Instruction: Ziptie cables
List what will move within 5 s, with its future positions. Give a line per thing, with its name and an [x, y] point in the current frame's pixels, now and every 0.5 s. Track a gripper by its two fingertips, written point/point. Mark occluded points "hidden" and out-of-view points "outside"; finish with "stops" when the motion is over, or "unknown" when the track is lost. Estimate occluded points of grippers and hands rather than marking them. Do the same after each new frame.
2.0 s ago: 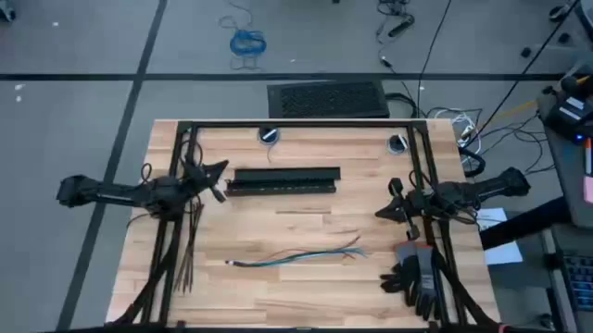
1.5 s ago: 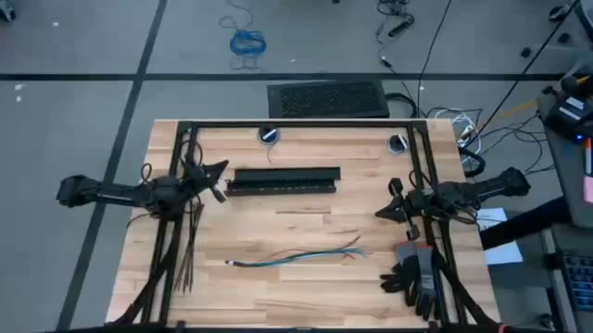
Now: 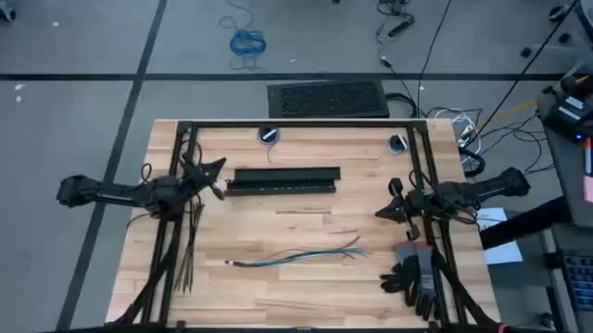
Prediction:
left gripper: [226, 159]/[225, 157] [227, 159]/[226, 157] [227, 159]/[226, 157] [226, 158]/[225, 157] [228, 163]/[228, 161] [234, 174]/[234, 172] [240, 189]/[240, 186] [243, 218]/[245, 214] [246, 248]/[251, 242] [243, 266]/[250, 259] [233, 266]/[241, 259]
right gripper: [374, 215]/[374, 213] [374, 215]/[374, 213] [380, 211]/[380, 209] [388, 206]/[388, 204] [390, 204]/[390, 202] [383, 208]/[383, 206] [373, 212]/[373, 210] [351, 215]/[351, 213] [329, 218]/[329, 216] [314, 216]/[314, 213] [310, 207]/[310, 205]

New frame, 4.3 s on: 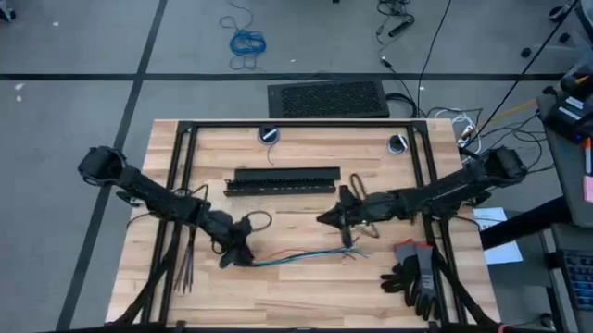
multicolored cable bundle: [296, 256] [298, 256] [300, 255] [305, 253] [307, 253] [307, 253] [307, 253] [307, 252] [310, 244] [306, 237] [304, 238]
left gripper: [248, 265]/[254, 259] [235, 267]/[243, 259] [236, 264]/[241, 260] [247, 253]/[250, 249] [250, 249]/[253, 245] [248, 251]/[251, 247] [247, 252]/[249, 248] [249, 248]/[251, 244] [254, 233]/[256, 229] stops
right gripper: [316, 220]/[316, 217] [311, 210]/[311, 207] [313, 205]/[313, 203] [318, 197]/[318, 194] [332, 194]/[333, 190] [333, 196]/[334, 191] [332, 198]/[333, 194] [327, 202]/[327, 199] [331, 197]/[331, 194] [324, 200]/[325, 196] [305, 213]/[306, 209]

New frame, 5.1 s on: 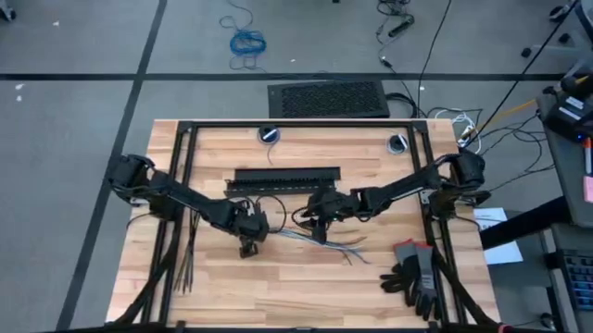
left gripper: [254, 229]/[256, 226] [260, 228]/[260, 221] [250, 227]/[251, 220] [236, 227]/[238, 220] [222, 227]/[225, 219] [211, 227]/[215, 221] [202, 228]/[208, 223] [197, 228]/[205, 224] [193, 228]/[202, 226] stops
right gripper: [301, 216]/[301, 212] [297, 227]/[296, 220] [300, 223]/[299, 216] [304, 215]/[304, 209] [309, 207]/[309, 203] [310, 205]/[310, 202] [311, 203]/[311, 199] [314, 202]/[314, 198] [319, 203]/[319, 198] stops

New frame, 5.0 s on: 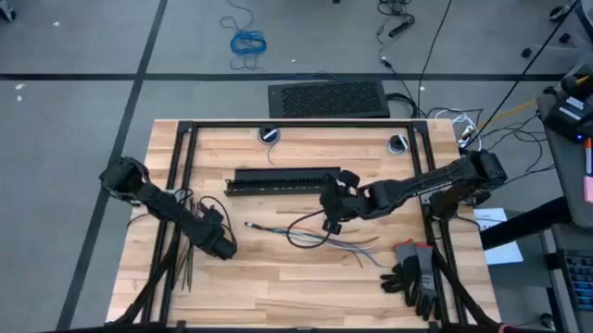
black zip tie: [188, 244] [188, 244] [188, 243] [190, 242] [193, 239] [207, 235] [225, 229] stops
left gripper: [196, 228]/[198, 226] [196, 228]/[199, 226] [197, 228]/[199, 226] [199, 227]/[201, 225] [204, 225]/[207, 223] [212, 227]/[216, 224] [226, 227]/[229, 223] [233, 222]/[235, 215] [239, 217]/[235, 209] stops
right gripper: [322, 204]/[322, 200] [322, 201]/[322, 196] [323, 197]/[323, 192] [322, 191]/[323, 186] [311, 189]/[312, 185] [312, 189]/[313, 185] [314, 192]/[315, 189] [317, 196]/[317, 193] stops

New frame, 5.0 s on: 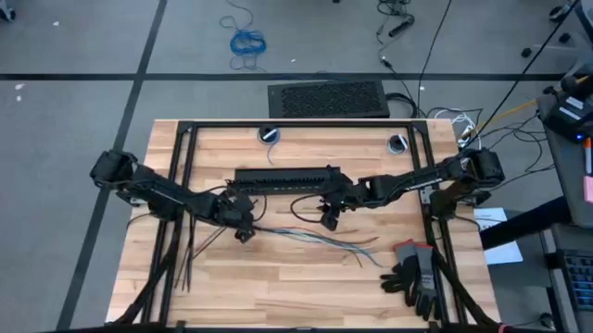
left gripper: [240, 216]/[236, 209] [240, 215]/[237, 208] [241, 213]/[238, 207] [241, 211]/[238, 205] [242, 211]/[239, 205] [243, 210]/[240, 205] [243, 209]/[241, 204] [244, 207]/[242, 203] [246, 206]/[244, 203] [246, 206]/[245, 203] [256, 203]/[255, 200]
right gripper: [321, 197]/[321, 193] [319, 199]/[319, 195] [318, 201]/[318, 196] [317, 203]/[317, 198] [317, 208]/[317, 201] [317, 208]/[317, 202] [317, 205]/[317, 199] [318, 202]/[318, 197] stops

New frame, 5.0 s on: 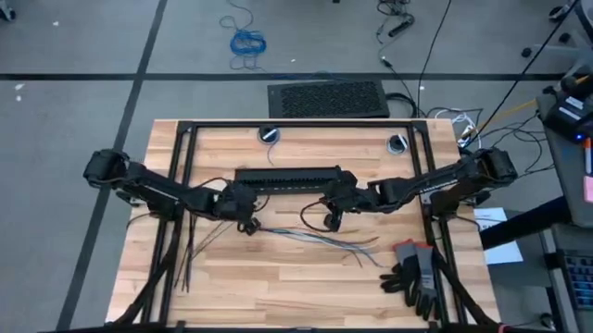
black zip tie: [231, 224] [235, 223] [240, 221] [250, 219] [256, 220] [264, 227] [261, 223] [260, 220] [265, 217] [271, 218] [272, 222]
left gripper: [256, 203]/[255, 200] [263, 201]/[263, 199] [271, 200]/[270, 198] [276, 199]/[275, 197] [278, 199]/[277, 197] [285, 206]/[285, 204] [281, 203]/[281, 201] [277, 201]/[277, 200] [282, 197]/[281, 195] [287, 196]/[286, 194] [288, 194]/[287, 191]
right gripper: [320, 200]/[320, 196] [306, 201]/[306, 198] [291, 203]/[291, 201] [281, 206]/[281, 204] [296, 194]/[296, 191] [300, 210]/[299, 204] [298, 211]/[298, 203] [297, 211]/[297, 204] [291, 211]/[291, 204] [283, 210]/[283, 202] [280, 208]/[281, 199]

